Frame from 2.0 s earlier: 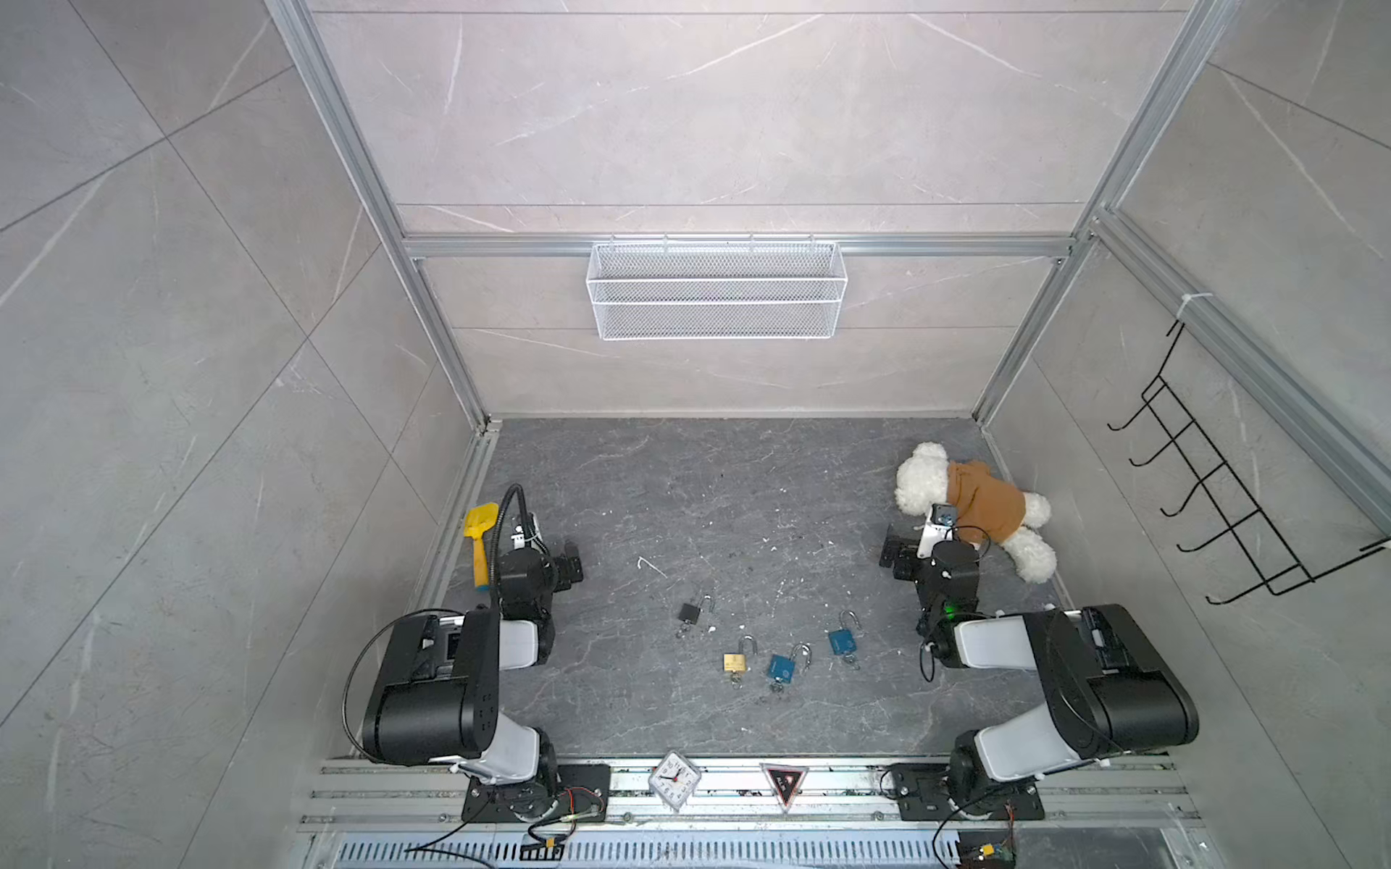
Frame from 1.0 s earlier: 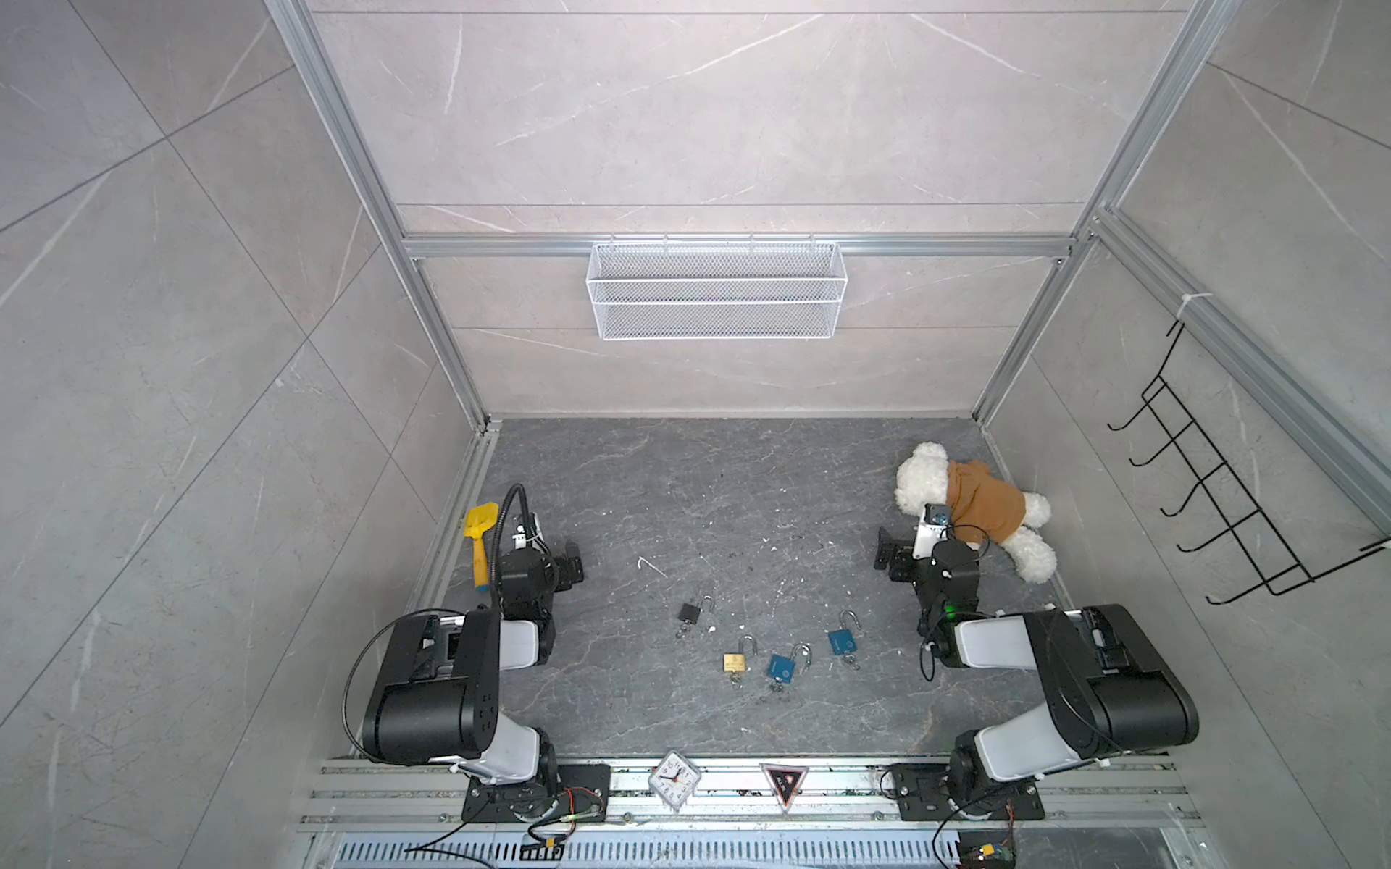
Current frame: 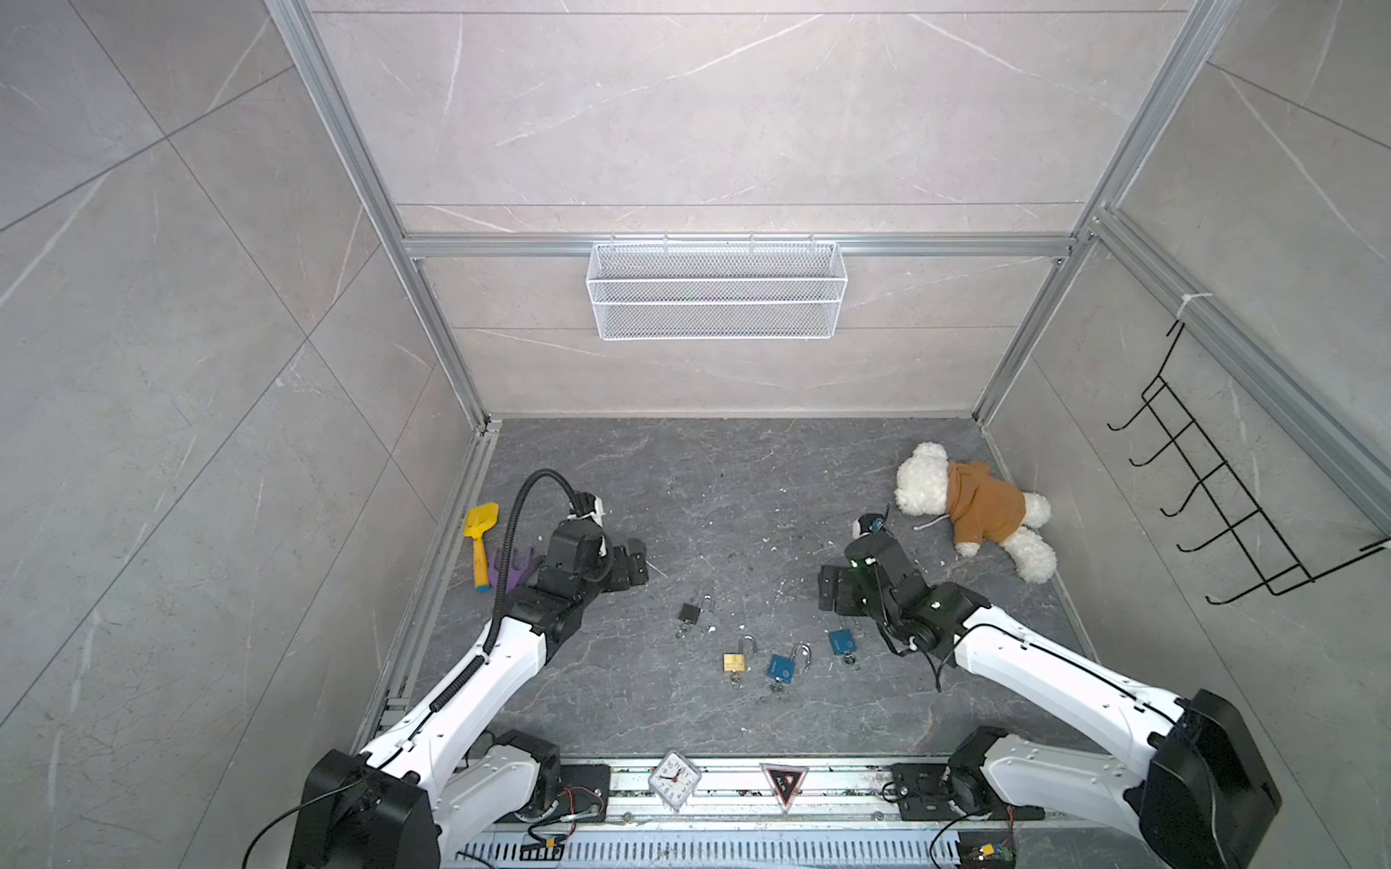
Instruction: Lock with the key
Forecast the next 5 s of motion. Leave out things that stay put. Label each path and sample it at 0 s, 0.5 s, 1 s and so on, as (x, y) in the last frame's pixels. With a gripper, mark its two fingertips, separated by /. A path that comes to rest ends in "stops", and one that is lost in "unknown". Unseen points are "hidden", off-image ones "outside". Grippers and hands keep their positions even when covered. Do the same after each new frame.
blue padlock: (841, 639) hidden hidden hidden hidden hidden (769, 639) (750, 632) (750, 626) (739, 603) (730, 584)
left gripper: (639, 545)/(641, 576) (650, 570)/(652, 601) (664, 586)/(665, 617) (677, 591)/(677, 622) (687, 593)/(686, 626) (706, 595)/(704, 628) (750, 591)/(745, 617) (754, 593)/(750, 619) (754, 593)/(750, 619) (736, 574)/(728, 597) (721, 556)/(710, 580)
right gripper: (824, 569)/(822, 604) (825, 596)/(823, 629) (828, 617)/(827, 651) (829, 625)/(829, 658) (827, 624)/(827, 656) (814, 623)/(812, 653) (774, 632)/(763, 647) (754, 628)/(745, 643) (754, 619)/(745, 632) (752, 602)/(745, 613) (749, 589)/(743, 598)

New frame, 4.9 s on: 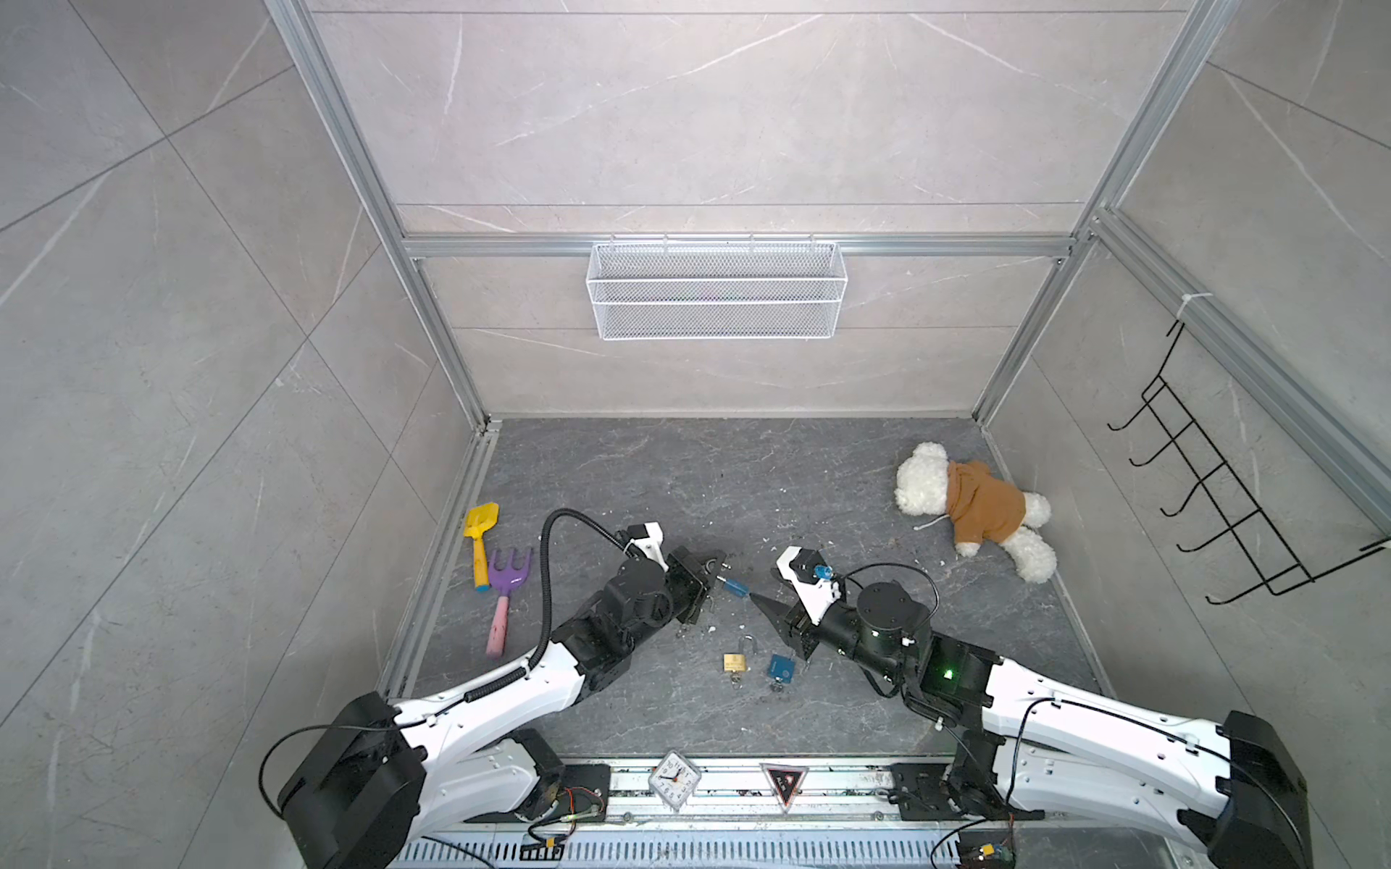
blue padlock: (730, 584) (730, 582) (728, 584) (751, 560) (772, 577) (771, 598) (767, 602) stops
left gripper: (722, 558)/(711, 580) (719, 547)/(706, 580) (719, 545)/(706, 578) (710, 538)/(705, 573) (708, 554)/(707, 587) (716, 598)/(729, 608) (723, 593)/(735, 605) (729, 587)/(741, 602) (735, 582)/(745, 600) stops
right gripper: (750, 589)/(745, 597) (743, 589)/(735, 602) (739, 584)/(730, 595) (762, 561)/(755, 572) (783, 578)/(776, 589) (784, 596)/(778, 609) stops

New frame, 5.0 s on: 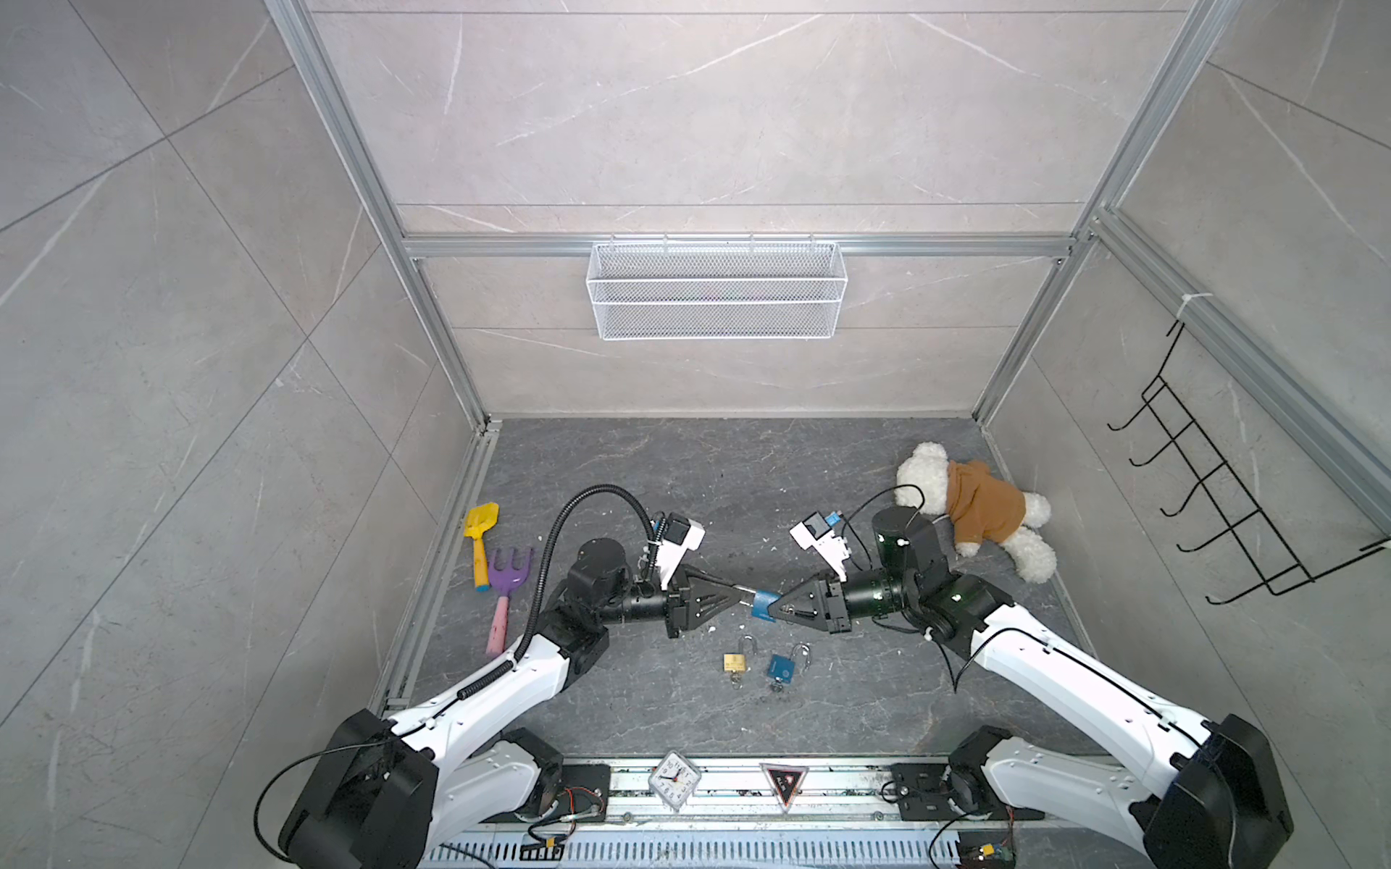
left gripper: (743, 589)/(745, 597) (731, 594)/(736, 603) (732, 591)/(738, 600) (737, 583)/(742, 594) (742, 577)/(746, 590) (750, 593)/(756, 609) (758, 609)/(766, 628) (763, 616)/(772, 638) (764, 614)/(774, 634) (765, 611)/(776, 626) (767, 608)/(776, 619)

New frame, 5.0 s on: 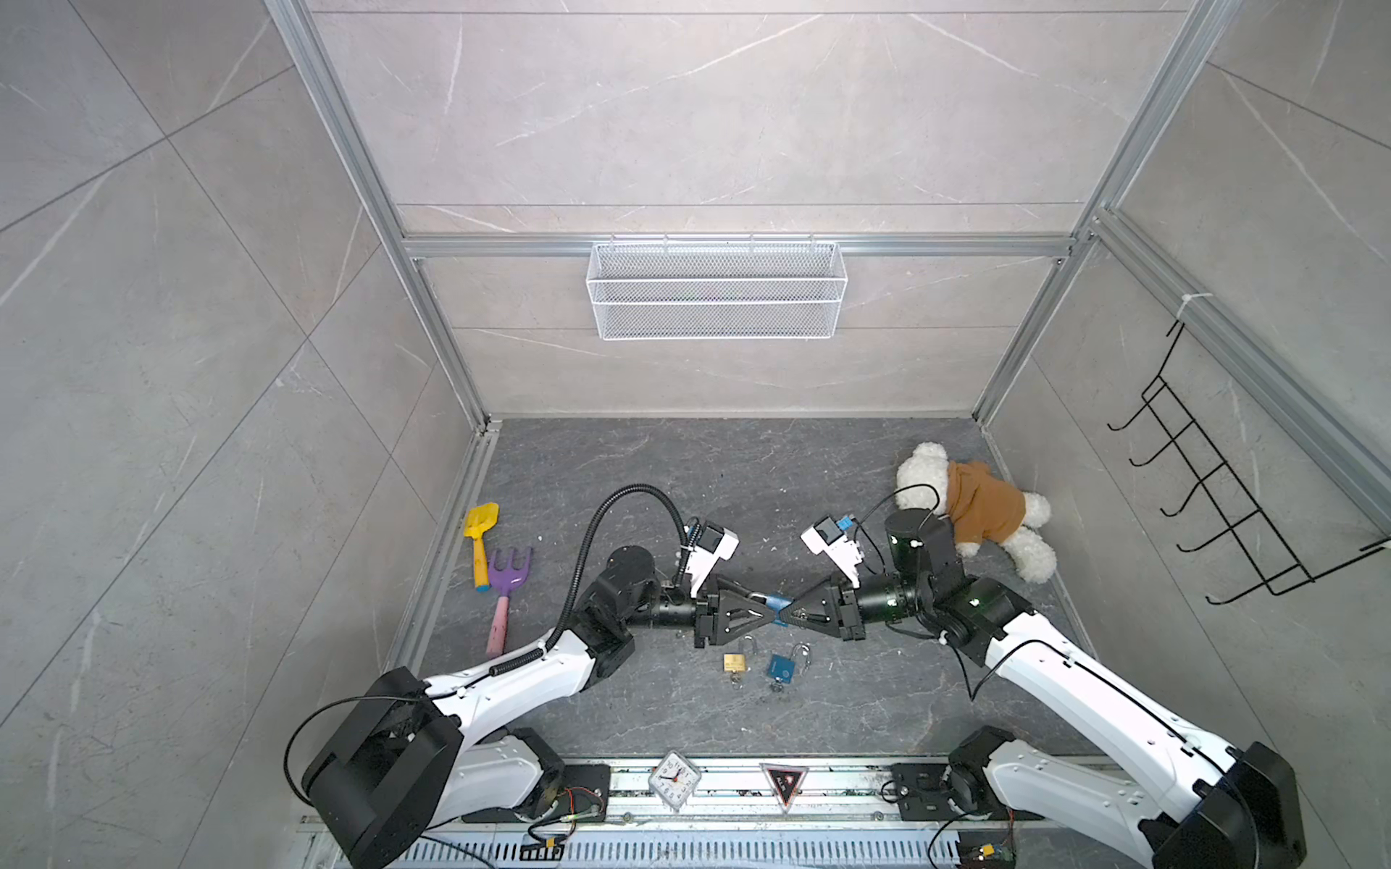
blue padlock: (774, 606) (771, 606) (768, 603) (763, 595) (756, 584) (754, 582) (754, 582) (754, 584) (745, 575) (743, 567) (787, 575)
small silver key: hidden hidden hidden hidden (778, 587) (778, 587) (778, 587) (778, 587) (777, 584) (806, 558) hidden
left gripper: (767, 608)/(776, 619) (770, 606)/(776, 615) (771, 601)/(775, 610) (766, 592)/(770, 600) (753, 580)/(757, 587) (752, 578)/(756, 584) (752, 578)/(756, 584) (752, 580)/(756, 586) (743, 571)/(747, 578) (739, 563)/(743, 569) (787, 567)/(784, 574)
right gripper: (785, 606)/(780, 617) (782, 605)/(778, 616) (779, 600)/(775, 611) (779, 592)/(774, 602) (780, 586)/(776, 596) (777, 581)/(774, 592) (774, 578)/(774, 589) (774, 580)/(774, 589) (780, 580)/(780, 589) (813, 558)/(813, 565) (842, 563)/(842, 570)

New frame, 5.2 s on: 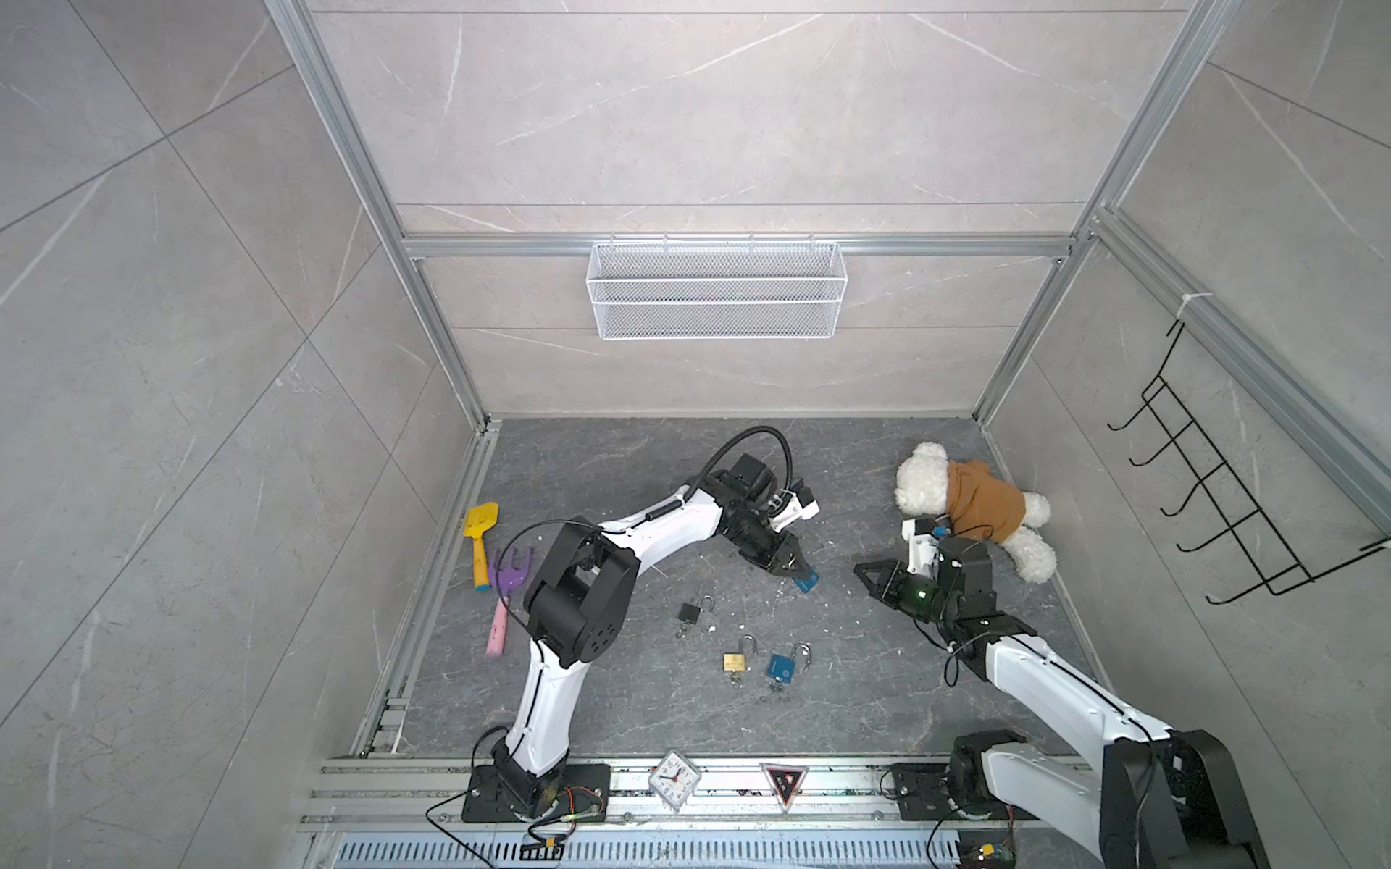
left gripper: (806, 569)/(800, 576) (819, 572)/(813, 577) (825, 577)/(816, 582) (826, 579)/(817, 584) (830, 580)/(820, 584) (828, 561)/(822, 568) (822, 533)/(823, 544) (797, 564)/(800, 576) (773, 587)/(764, 605) (748, 589)/(737, 610) (727, 578)/(716, 602)
right gripper: (854, 565)/(854, 571) (847, 567)/(847, 573) (844, 575)/(844, 582) (842, 579)/(842, 586) (844, 579)/(844, 585) (843, 576)/(843, 584) (838, 574)/(838, 583) (831, 602)/(831, 613) (808, 636)/(807, 652) (763, 642)/(762, 672) (739, 640)/(736, 666)

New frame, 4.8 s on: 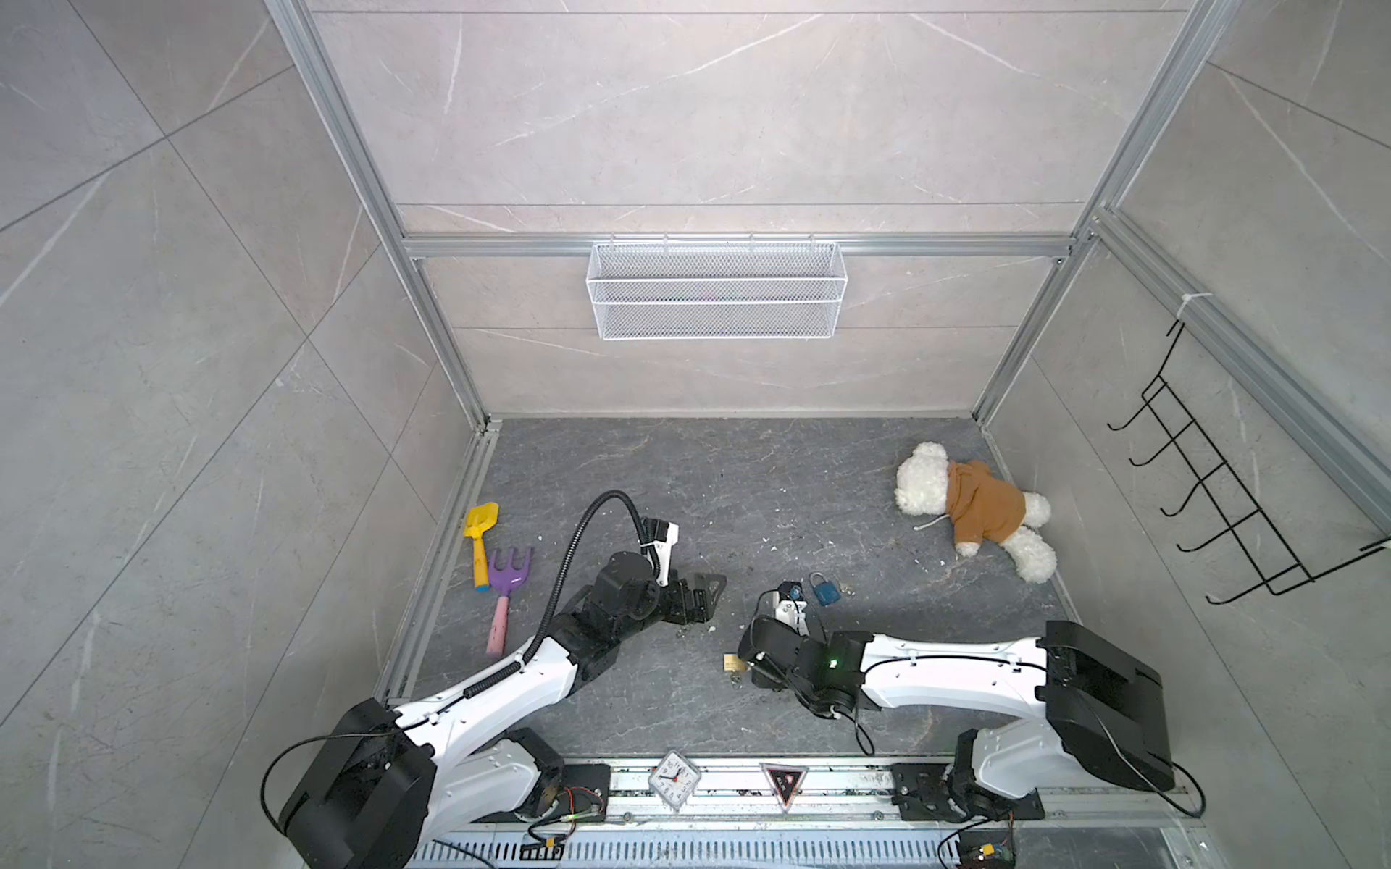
blue padlock: hidden hidden hidden hidden hidden hidden hidden hidden (770, 614) (767, 590) (764, 566)
left gripper: (726, 578)/(715, 602) (728, 578)/(717, 602) (730, 580)/(719, 604) (733, 582)/(724, 604) (735, 587)/(726, 606) (750, 580)/(741, 600) (772, 592)/(764, 609) (785, 600)/(778, 615) (781, 592)/(774, 606) (773, 568)/(765, 583) (764, 544)/(756, 561)
right gripper: (745, 637)/(743, 665) (733, 643)/(728, 667) (737, 649)/(732, 673) (743, 652)/(739, 676) (741, 650)/(737, 673) (789, 647)/(793, 671) (780, 632)/(777, 650) (773, 622)/(766, 635) (777, 612)/(768, 626) (791, 593)/(776, 612) (805, 574)/(784, 597)

